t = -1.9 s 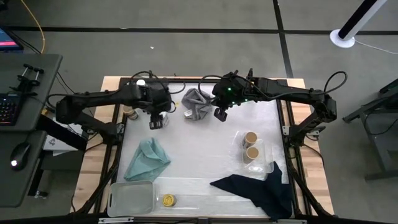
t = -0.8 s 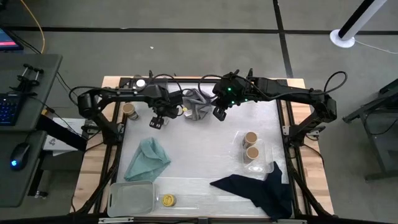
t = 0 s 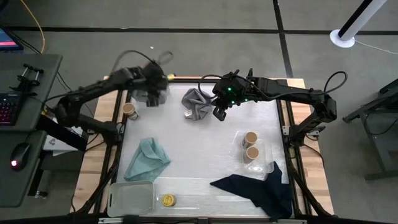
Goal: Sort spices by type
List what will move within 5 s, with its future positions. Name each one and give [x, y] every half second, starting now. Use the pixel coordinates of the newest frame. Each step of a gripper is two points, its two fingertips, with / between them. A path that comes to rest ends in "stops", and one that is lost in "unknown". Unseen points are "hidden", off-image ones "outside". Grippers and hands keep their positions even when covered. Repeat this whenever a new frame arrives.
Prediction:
white-capped spice bottle: [160, 96] [148, 88] stops
robot's left gripper: [159, 85]/[159, 92] [150, 83]/[151, 89] [146, 86]/[147, 91] [147, 82]/[148, 92] [171, 82]/[176, 90] [168, 134]/[170, 142] [158, 161]/[159, 171] [160, 170]/[157, 181] [161, 131]/[157, 142] [159, 127]/[158, 139] [161, 119]/[160, 131]
robot's right gripper: [212, 104]/[212, 104] [211, 104]/[211, 104] [211, 104]/[211, 104] [211, 104]/[211, 104] [211, 104]/[211, 104] [212, 107]/[212, 107] [207, 125]/[207, 125] [205, 149]/[205, 149] [205, 150]/[205, 150] [206, 151]/[206, 151] [202, 133]/[202, 133]

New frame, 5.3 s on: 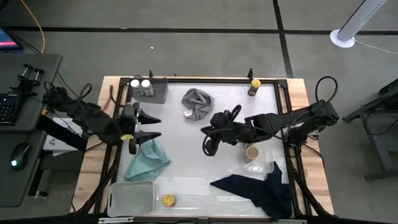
spice jar with tan lid: [131, 111] hidden hidden hidden hidden hidden [137, 117] [137, 117] [135, 119] [135, 122] [144, 118]
robot's left gripper: [161, 121]/[161, 133] [131, 111]/[140, 114] [135, 106]/[135, 105] [129, 105]/[129, 105] [140, 108]/[140, 108] [151, 108]/[151, 108] [147, 109]/[148, 110] [139, 110]/[141, 121] [141, 112]/[142, 125] [136, 119]/[137, 132] [151, 113]/[153, 121]

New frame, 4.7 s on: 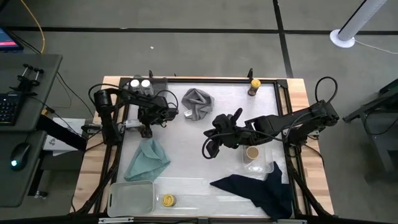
spice jar with tan lid: [135, 123] [150, 114] [147, 152] [143, 190] [142, 196] [141, 187] stops
robot's left gripper: [138, 120]/[139, 131] [157, 106]/[161, 115] [148, 142]/[150, 150] [147, 195]/[146, 207] [142, 191]/[142, 203] [143, 181]/[144, 192] [143, 179]/[145, 194] [143, 164]/[145, 180] [150, 152]/[150, 153] [149, 161]/[149, 161] [136, 189]/[135, 197]
robot's right gripper: [204, 133]/[204, 133] [205, 133]/[205, 133] [208, 134]/[208, 134] [209, 136]/[209, 136] [208, 136]/[208, 136] [208, 136]/[208, 136] [208, 136]/[208, 136] [205, 135]/[205, 135] [184, 182]/[184, 182] [180, 187]/[180, 187] [185, 183]/[185, 183]

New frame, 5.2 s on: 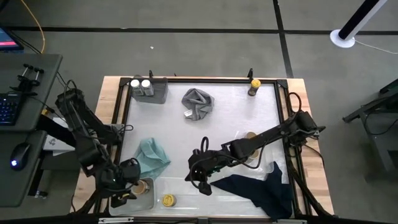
spice jar with tan lid: [141, 187] [141, 187] [141, 187] [138, 187] [182, 152] [228, 142] [228, 144] [222, 144] [218, 141] [217, 137] [216, 137]
robot's left gripper: [138, 186]/[136, 198] [139, 180]/[137, 197] [141, 180]/[141, 196] [138, 181]/[137, 192] [177, 144]/[177, 156] [223, 137]/[225, 148] [224, 138]/[224, 149] [220, 137]/[220, 149] [211, 133]/[212, 144] stops
robot's right gripper: [186, 181]/[186, 181] [188, 176]/[188, 176] [189, 176]/[189, 176] [190, 174]/[190, 174] [217, 149]/[217, 149] [235, 120]/[235, 120] [243, 129]/[243, 129] [226, 156]/[227, 146] [221, 148]/[223, 131] [214, 146]/[215, 130] [212, 145]/[213, 131]

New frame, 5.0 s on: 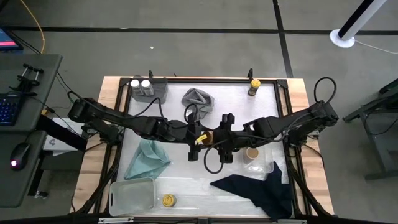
spice jar with tan lid: [216, 138] [229, 138] [254, 138] [257, 132] [260, 131] [262, 133] [260, 135] [262, 141] stops
robot's left gripper: [212, 132]/[213, 143] [201, 122]/[203, 142] [182, 120]/[186, 137] [179, 129]/[182, 145] [179, 129]/[182, 144] [179, 130]/[183, 143] [181, 129]/[183, 141] [181, 129]/[183, 141] [181, 130]/[183, 142] [171, 173]/[171, 191] [171, 192]/[164, 211]
robot's right gripper: [212, 145]/[214, 131] [227, 145]/[229, 132] [250, 142]/[257, 132] [251, 131]/[261, 126] [257, 134]/[266, 126] [257, 135]/[266, 128] [255, 135]/[263, 128] [253, 138]/[263, 130] [253, 132]/[263, 122] [233, 145]/[239, 132] [233, 143]/[239, 130]

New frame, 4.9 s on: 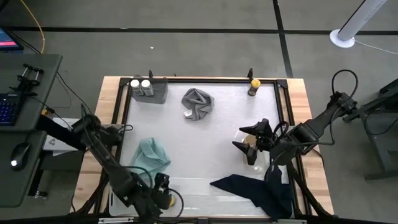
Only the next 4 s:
yellow-capped spice jar: [169, 200] hidden hidden hidden hidden [147, 195] hidden hidden [154, 189]
pale gray-green plastic bin: [132, 197] [132, 197] [132, 197] [133, 195] [134, 193] [137, 192] [143, 193] stops
robot's left gripper: [170, 192]/[163, 211] [173, 190]/[169, 209] [171, 193]/[169, 207] [166, 178]/[165, 188] [135, 186]/[137, 195] [151, 179]/[154, 188] [155, 181]/[156, 190] [156, 180]/[157, 195] [161, 147]/[164, 163]
robot's right gripper: [233, 142]/[239, 130] [233, 143]/[240, 130] [234, 144]/[240, 131] [235, 143]/[241, 130] [235, 142]/[242, 129] [235, 141]/[243, 129] [236, 142]/[243, 129] [236, 142]/[243, 129] [234, 123]/[243, 117]

